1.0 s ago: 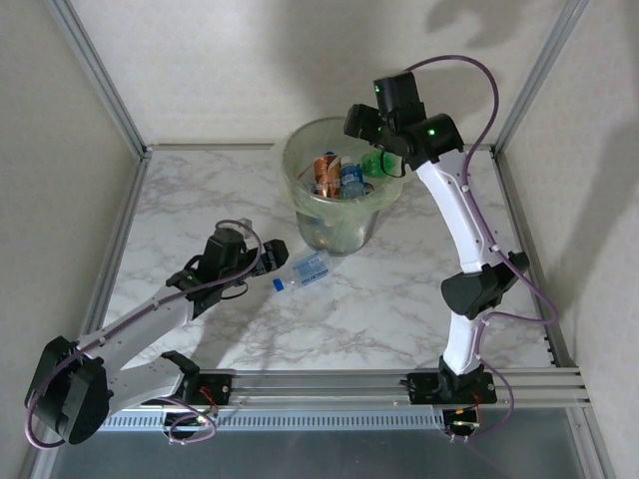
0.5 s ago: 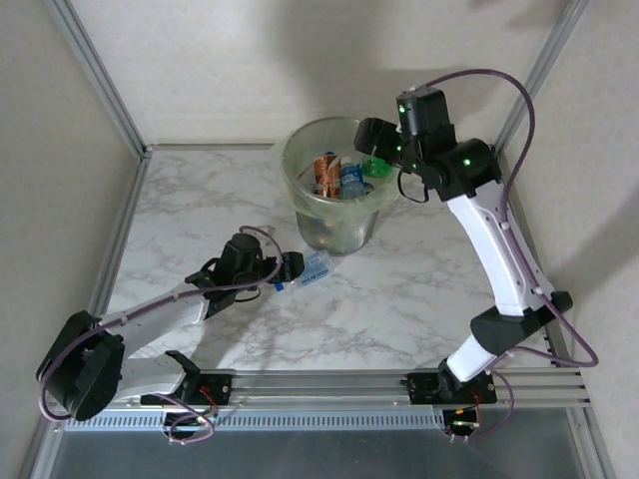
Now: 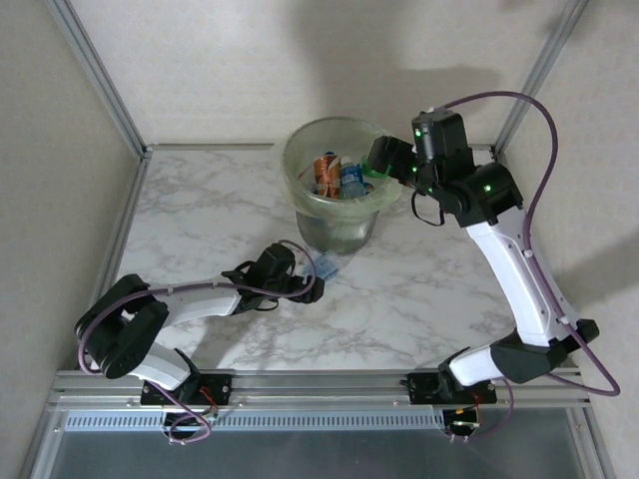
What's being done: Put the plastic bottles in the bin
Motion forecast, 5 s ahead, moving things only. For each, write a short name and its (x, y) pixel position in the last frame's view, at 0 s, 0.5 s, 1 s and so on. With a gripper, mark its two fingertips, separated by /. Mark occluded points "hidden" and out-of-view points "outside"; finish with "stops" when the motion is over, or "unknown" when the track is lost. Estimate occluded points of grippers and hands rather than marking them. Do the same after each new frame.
clear plastic bottle with blue cap: (318, 270) (321, 273) (325, 275) (327, 276) (327, 276) (328, 257) (316, 205) (324, 182) (329, 175) (332, 173) (347, 167)
robot's left gripper: (295, 279)/(320, 285) (307, 287)/(327, 295) (306, 291)/(326, 300) (301, 299)/(320, 307) (303, 300)/(315, 305) (307, 287)/(316, 291) (301, 250)/(309, 252) (325, 229)/(331, 228) (326, 224)/(332, 224) (324, 220)/(341, 219) (238, 183)/(265, 163)
robot's right gripper: (379, 152)/(412, 165) (391, 159)/(424, 174) (394, 163)/(426, 177) (396, 164)/(429, 180) (399, 166)/(430, 181) (396, 165)/(427, 178) (364, 153)/(399, 163) (320, 167)/(355, 172) (317, 160)/(347, 166) (319, 156)/(342, 160) (355, 121)/(376, 128)

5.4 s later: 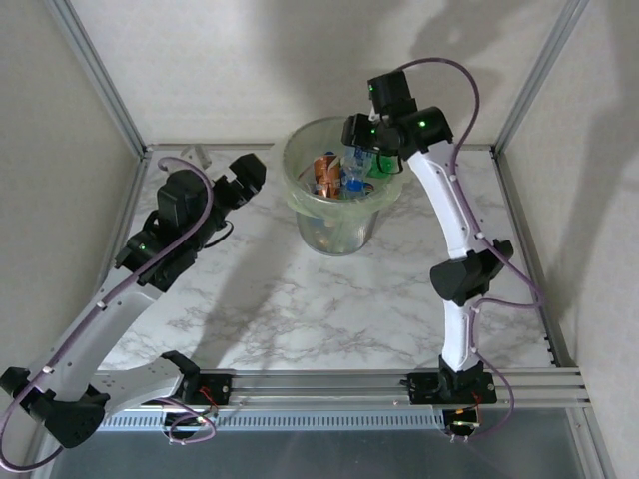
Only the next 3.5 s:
robot's left gripper: (227, 180)/(256, 159) (221, 177)/(247, 157) (224, 179)/(249, 159) (185, 186)/(218, 164) (157, 264)/(191, 244) (147, 254)/(179, 233) (170, 238)/(203, 226) (171, 237)/(205, 225)
robot's right gripper: (351, 136)/(371, 141) (329, 147)/(364, 152) (337, 124)/(374, 130) (388, 172)/(431, 178) (443, 258)/(480, 273) (459, 263)/(493, 280) (440, 231)/(473, 240) (437, 229)/(471, 237)

